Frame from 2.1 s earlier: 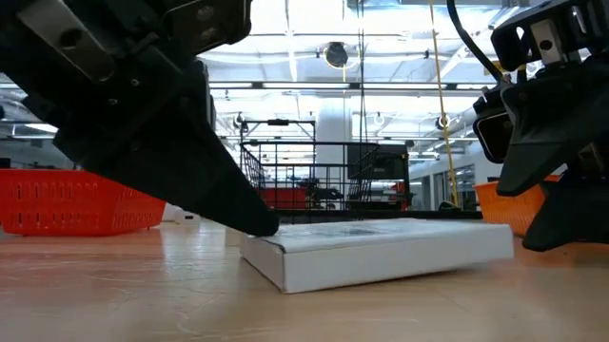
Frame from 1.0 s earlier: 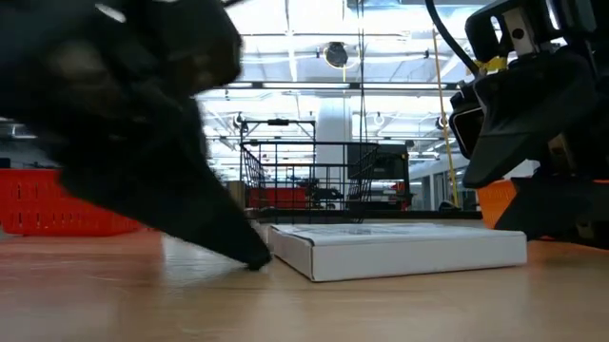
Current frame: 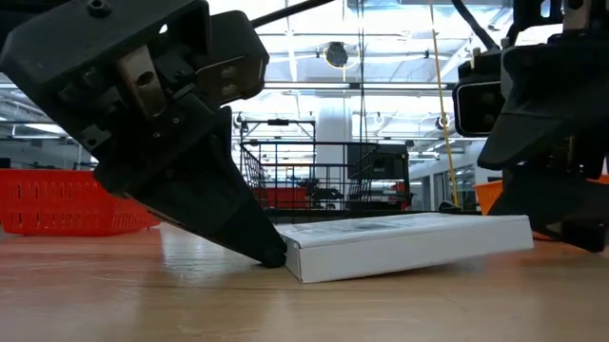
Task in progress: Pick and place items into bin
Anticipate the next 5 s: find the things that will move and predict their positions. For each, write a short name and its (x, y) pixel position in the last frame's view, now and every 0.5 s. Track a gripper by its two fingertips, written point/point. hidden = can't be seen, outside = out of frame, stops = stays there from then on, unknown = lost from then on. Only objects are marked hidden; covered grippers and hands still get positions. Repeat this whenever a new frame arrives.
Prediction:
white and green Acer box: (392, 241) (371, 172) (370, 153) (371, 154) (371, 154) (370, 154) (370, 154) (371, 154) (372, 154) (372, 154) (332, 188)
robot's left gripper: (298, 241)/(298, 241) (327, 219)/(328, 217) (334, 210)/(336, 208) (344, 195)/(346, 193) (336, 204)/(339, 201) (297, 157)/(298, 155) outside outside (77, 13)/(70, 7) stops
robot's right gripper: (423, 146)/(432, 201) (374, 20)/(373, 80) (386, 48)/(384, 106) (376, 60)/(375, 112) (377, 60)/(377, 112) (377, 58)/(377, 110) (378, 57)/(377, 109) (378, 54)/(377, 107) (380, 37)/(376, 92) (379, 31)/(374, 87) (373, 59)/(369, 109)

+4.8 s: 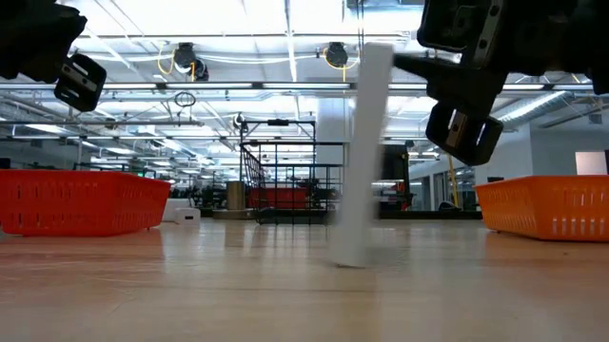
white and green Acer box: (363, 155) (289, 234) (289, 234) (296, 235) (303, 237) (321, 240) (336, 242) (341, 242) (296, 246) (283, 247) (304, 246)
robot's left gripper: (79, 15)/(72, 9) (94, 27)/(88, 21) (181, 55)/(180, 50) (246, 169)/(246, 167) (242, 228)/(243, 226) (236, 255)/(237, 254) (248, 260)/(249, 258) (255, 255)/(257, 252) (255, 254)/(257, 251) (263, 169)/(264, 165) (215, 193)/(215, 189)
robot's right gripper: (374, 31)/(368, 85) (371, 49)/(367, 100) (370, 119)/(372, 157) (372, 159)/(379, 187) (372, 171)/(381, 197) (392, 163)/(398, 198) (441, 197)/(453, 235) (441, 215)/(462, 244) (341, 222)/(368, 276) (349, 236)/(375, 288) (408, 244)/(432, 283)

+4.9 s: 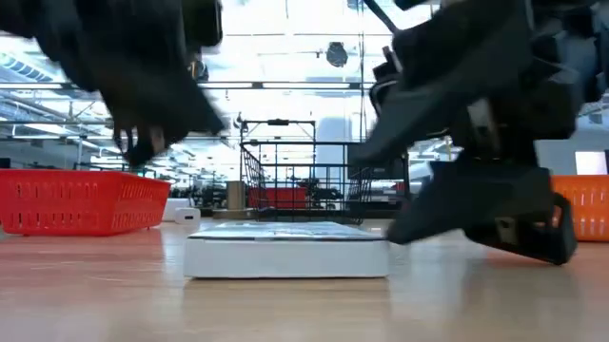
white and green Acer box: (288, 246) (348, 246) (342, 246) (339, 245) (344, 245) (362, 250) (290, 248) (318, 251) (313, 218) (308, 186) (310, 162)
robot's left gripper: (224, 146)/(224, 139) (230, 257)/(231, 254) (245, 255)/(246, 252) (243, 258)/(244, 255) (246, 255)/(247, 252) (248, 255)/(249, 252) (258, 247)/(259, 244) (260, 245)/(261, 242) (260, 231)/(260, 227) (277, 223)/(278, 218) (306, 205)/(308, 200)
robot's right gripper: (389, 246)/(415, 293) (397, 244)/(420, 273) (350, 220)/(372, 256) (358, 238)/(380, 267) (370, 213)/(376, 236) (407, 218)/(402, 237) (360, 256)/(355, 270) (391, 241)/(387, 249) (393, 240)/(389, 242) (368, 219)/(367, 221) (323, 107)/(326, 121)

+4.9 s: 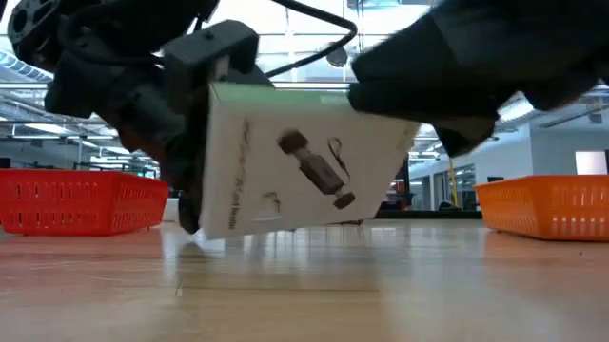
white and green Acer box: (304, 160) (332, 174) (355, 184) (360, 180) (365, 175) (370, 170) (375, 160) (365, 171) (359, 180) (360, 180) (356, 184)
small black plastic fragment: hidden hidden (276, 249) (245, 252) (214, 256) (189, 258) stops
robot's left gripper: (304, 205)/(306, 201) (309, 201)/(311, 196) (326, 156)/(327, 149) (323, 162)/(324, 156) (329, 153)/(330, 147) (332, 149)/(333, 143) (334, 143)/(335, 136) (342, 127)/(343, 120) (323, 135)/(324, 127) (329, 142)/(330, 136) (327, 147)/(329, 140)
robot's right gripper: (324, 108)/(326, 123) (322, 136)/(324, 142) (320, 165)/(323, 169) (318, 153)/(320, 157) (313, 137)/(316, 144) (311, 136)/(315, 145) (312, 136)/(316, 146) (328, 160)/(332, 170) (316, 117)/(318, 128) (318, 135)/(321, 145) (320, 149)/(323, 158)

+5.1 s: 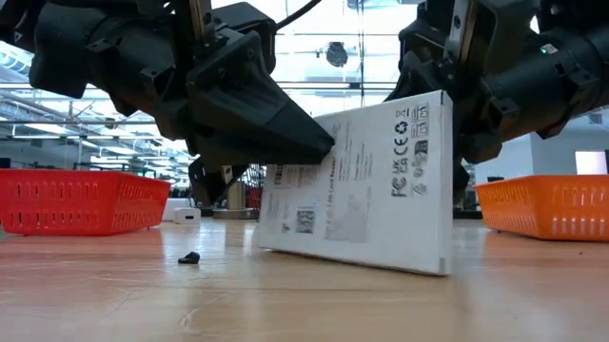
white and green Acer box: (355, 185) (362, 182) (368, 179) (375, 176) (376, 186) (394, 243) (398, 243) (397, 244) (386, 248) (371, 255) (356, 261)
robot's left gripper: (327, 147)/(328, 141) (320, 157)/(321, 150) (319, 156)/(321, 150) (319, 156)/(321, 150) (318, 160)/(319, 154) (316, 178)/(318, 173) (293, 212)/(294, 207) (300, 235)/(302, 232) (293, 241)/(295, 237) (288, 248)/(290, 244) (303, 238)/(305, 234)
robot's right gripper: (318, 143)/(321, 152) (317, 139)/(320, 147) (316, 136)/(319, 148) (311, 117)/(317, 138) (309, 85)/(314, 108) (349, 50)/(351, 73) (400, 156)/(402, 161) (417, 207)/(427, 224) (375, 190)/(386, 219) (372, 168)/(380, 200) (334, 51)/(338, 104)

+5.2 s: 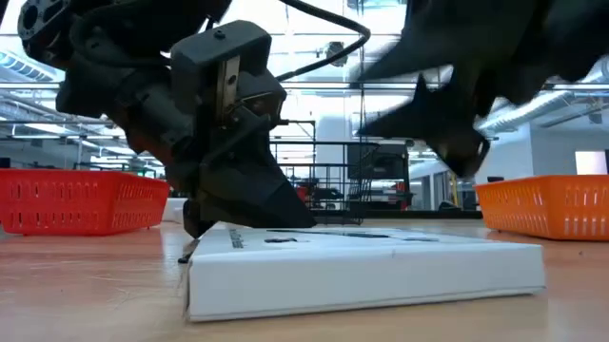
white and green Acer box: (350, 263) (350, 263) (365, 263) (375, 255) (328, 219) (325, 186) (345, 152) stops
robot's left gripper: (302, 237)/(304, 233) (294, 139)/(294, 132) (190, 168)/(185, 159) (234, 233)/(232, 225) (245, 230)/(242, 223) (284, 215)/(284, 209) (304, 225)/(306, 222) (304, 211)/(305, 206) (256, 242)/(253, 239) (266, 235)/(248, 224) (304, 205)/(264, 183)
robot's right gripper: (338, 83)/(342, 128) (419, 117)/(408, 165) (469, 219)/(452, 239) (425, 188)/(414, 211) (369, 101)/(360, 135) (325, 42)/(320, 82) (340, 49)/(332, 91) stops

